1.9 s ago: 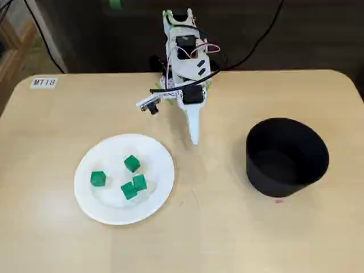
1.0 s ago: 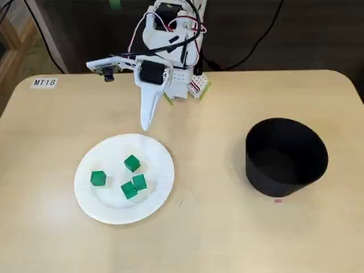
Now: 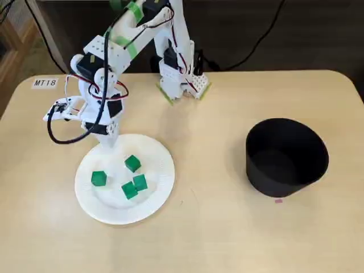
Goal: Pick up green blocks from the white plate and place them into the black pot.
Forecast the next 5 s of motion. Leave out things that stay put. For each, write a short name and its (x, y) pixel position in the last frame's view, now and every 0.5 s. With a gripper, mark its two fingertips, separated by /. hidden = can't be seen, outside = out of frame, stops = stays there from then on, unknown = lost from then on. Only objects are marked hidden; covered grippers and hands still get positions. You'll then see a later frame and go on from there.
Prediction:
green block: (98, 179) (98, 179) (98, 179) (98, 178) (94, 176) (268, 100) (294, 126) (289, 139) (272, 162) stops
gripper: (113, 142)/(111, 145) (103, 155)/(96, 178) (102, 164)/(96, 189) (102, 175)/(100, 183) (100, 174)/(97, 182) (269, 112)/(277, 108) (296, 129)/(306, 129) (288, 143)/(305, 145) (238, 148)/(238, 148) (159, 137)/(159, 137) (143, 132)/(133, 139)

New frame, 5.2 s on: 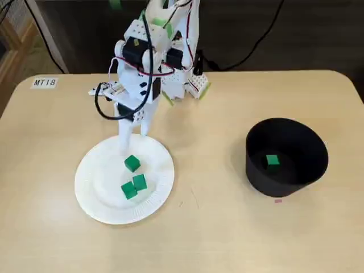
green block: (132, 163) (133, 163) (135, 162) (146, 149) (295, 116) (287, 137) (271, 152) stops
gripper: (141, 137)/(124, 151) (141, 145)/(123, 163) (137, 161)/(131, 167) (145, 155)/(140, 157) (298, 125)/(306, 123) (290, 142)/(298, 141) (264, 146)/(266, 146) (166, 142)/(166, 142) (146, 157)/(146, 157) (137, 170)/(143, 187) (134, 176)/(139, 195)

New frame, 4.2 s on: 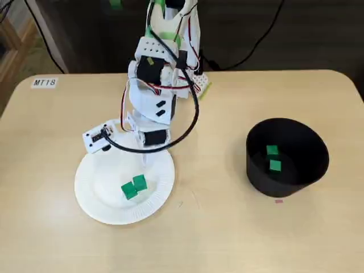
green block: (139, 183) (139, 182) (139, 182) (153, 181) (229, 165) (293, 127) (286, 140) (271, 162) (265, 171) stops
gripper: (145, 166)/(145, 166) (135, 171)/(141, 192) (135, 179)/(139, 195) (138, 185)/(140, 192) (239, 162)/(247, 160) (294, 135)/(304, 132) (282, 149)/(309, 144) (251, 156)/(252, 156) (152, 165)/(152, 165) (137, 167)/(131, 172) (135, 176)/(116, 190)

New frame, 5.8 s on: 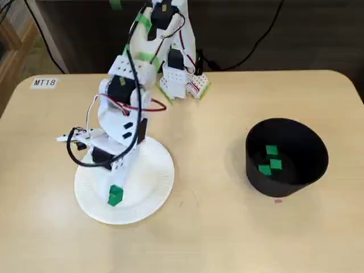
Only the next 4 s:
green block: (276, 166) (276, 166) (276, 166) (276, 166) (282, 163) stops
green block: (114, 195) (198, 179) (278, 126) (285, 125) (279, 175) (278, 179) stops
gripper: (117, 198)/(110, 203) (258, 172)/(264, 168) (282, 131)/(288, 127) (281, 132)/(294, 123) (271, 135)/(275, 133) (183, 111)/(183, 111) (184, 132)/(184, 132) (182, 140)/(182, 140) (183, 141)/(183, 141)

